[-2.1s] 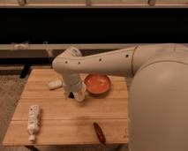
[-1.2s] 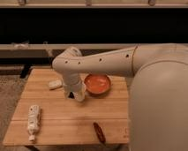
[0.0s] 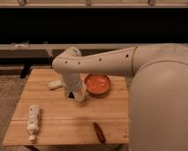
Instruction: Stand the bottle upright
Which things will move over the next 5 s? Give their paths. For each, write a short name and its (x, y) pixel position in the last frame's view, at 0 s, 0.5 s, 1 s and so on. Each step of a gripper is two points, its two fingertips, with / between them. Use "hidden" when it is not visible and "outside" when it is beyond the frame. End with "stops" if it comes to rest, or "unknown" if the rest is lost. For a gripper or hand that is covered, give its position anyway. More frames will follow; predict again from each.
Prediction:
robot's right gripper: (66, 99)/(85, 97) (64, 99)/(83, 97) (44, 111)/(65, 106) (23, 124)/(46, 116) (20, 134)/(42, 125) (15, 145)/(37, 137) (16, 147)/(37, 140) (18, 144)/(40, 138) (19, 143)/(39, 138) (19, 142)/(39, 137) (23, 140)/(40, 136)

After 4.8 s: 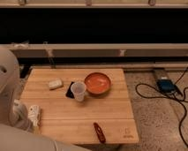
white plastic bottle: (34, 122) (33, 122) (33, 122) hidden hidden hidden hidden hidden (76, 108) (83, 107) (94, 107)
robot's right gripper: (21, 141)/(41, 136) (29, 139)/(37, 137) (28, 137)/(34, 136) (26, 132)/(32, 130) (34, 128)/(40, 124) (43, 123)/(49, 119) (50, 118)/(55, 114) (58, 117)/(62, 113) (71, 113)/(75, 109) (86, 109)/(89, 105) (96, 108)/(99, 105)

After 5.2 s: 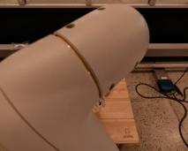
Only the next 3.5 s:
white plastic bottle: (97, 108) (103, 108) (108, 109) (113, 111) (116, 114) (117, 115) (118, 115) (119, 115)
robot's right gripper: (100, 110)/(104, 106) (106, 111)/(110, 107) (113, 111)/(116, 107) (118, 114)/(121, 110) (121, 119)/(125, 111) (117, 124)/(129, 105) (117, 124)/(128, 105) (116, 121)/(128, 102)

